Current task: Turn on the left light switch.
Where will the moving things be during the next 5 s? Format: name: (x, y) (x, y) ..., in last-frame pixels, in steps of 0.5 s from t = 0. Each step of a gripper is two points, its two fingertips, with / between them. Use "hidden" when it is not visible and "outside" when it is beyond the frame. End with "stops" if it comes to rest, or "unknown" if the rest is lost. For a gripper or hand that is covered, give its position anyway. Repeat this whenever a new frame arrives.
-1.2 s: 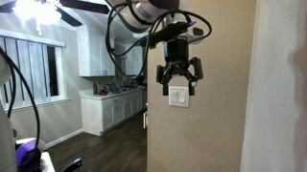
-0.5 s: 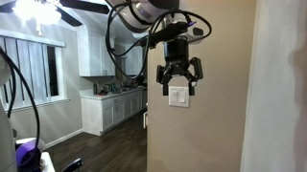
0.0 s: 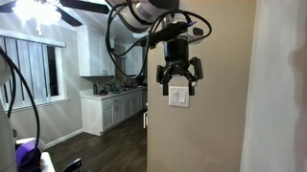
gripper: (191, 96)/(167, 96) (191, 96)/(167, 96) (192, 95)/(168, 96) (192, 97)/(172, 96) (185, 98)/(175, 97) (180, 98)/(180, 98) (178, 100)/(178, 100) (178, 99)/(178, 99) (175, 98)/(174, 98) (174, 96)/(174, 96) (173, 100)/(173, 100)

